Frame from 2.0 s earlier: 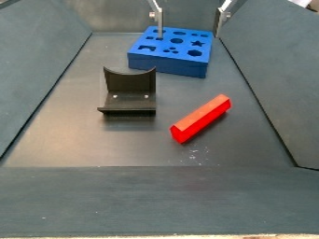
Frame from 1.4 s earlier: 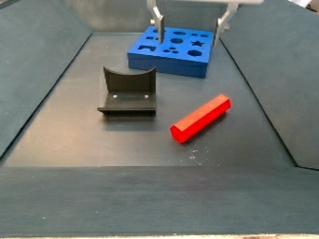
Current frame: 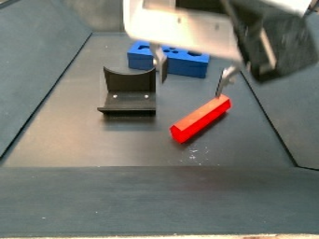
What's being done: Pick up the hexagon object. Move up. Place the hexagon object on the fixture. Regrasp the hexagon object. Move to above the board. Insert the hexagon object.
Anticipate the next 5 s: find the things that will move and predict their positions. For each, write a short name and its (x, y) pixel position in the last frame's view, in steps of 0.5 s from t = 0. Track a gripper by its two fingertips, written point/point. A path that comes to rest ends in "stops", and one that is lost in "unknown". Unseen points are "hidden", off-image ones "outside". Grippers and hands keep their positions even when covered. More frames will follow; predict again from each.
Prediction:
red hexagonal peg: (201, 119) (201, 119) (201, 119) (195, 119) (192, 117) (190, 114) (188, 111) (190, 93) (192, 75) (193, 50) (181, 36)
gripper: (166, 83)/(214, 95) (161, 99)/(202, 112) (166, 115)/(204, 129) (177, 125)/(200, 134) (177, 125)/(194, 131) (173, 125)/(190, 131) (173, 118)/(191, 125) (174, 103)/(192, 109) (175, 83)/(196, 89) (178, 56)/(201, 62) (165, 42)/(186, 44)

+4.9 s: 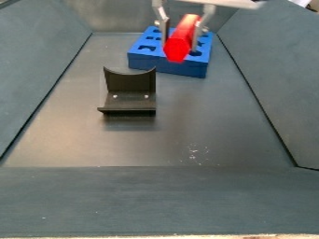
red hexagonal peg: (183, 37) (171, 32) (165, 31) (151, 24) (131, 18) hidden hidden (132, 74) stops
gripper: (167, 44)/(189, 47) (160, 39)/(180, 40) (154, 39)/(174, 39) (139, 35)/(160, 36) (120, 32)/(141, 32) (116, 35)/(137, 35) (119, 71)/(137, 70) (113, 95)/(142, 94) (104, 77)/(143, 77) (99, 52)/(142, 52) (98, 10)/(141, 9)

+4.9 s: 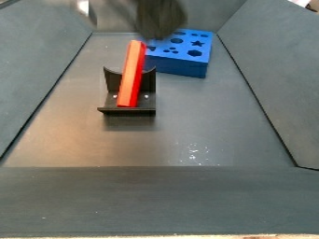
gripper: (97, 19)/(140, 18) outside outside outside outside outside outside outside stops

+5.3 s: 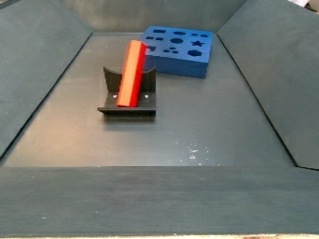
red hexagonal peg: (132, 74) (132, 74) (132, 74) (132, 74) (132, 74) (131, 63) (128, 34) (125, 6) (128, 1) hidden hidden
gripper: outside outside (119, 24)/(159, 21) (118, 48)/(155, 46) (116, 63)/(151, 61) (124, 53)/(140, 51) (119, 20)/(136, 18) outside outside outside outside

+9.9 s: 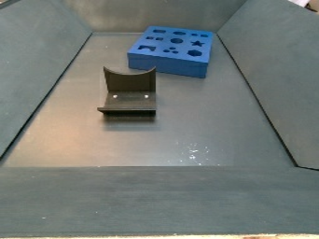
red hexagonal peg: hidden hidden hidden hidden (172, 1) (169, 3) (170, 8) (179, 15) (185, 18) (189, 15) (195, 18)
gripper: outside outside outside outside outside outside outside outside (180, 3)/(192, 3) outside (192, 3)/(202, 3)

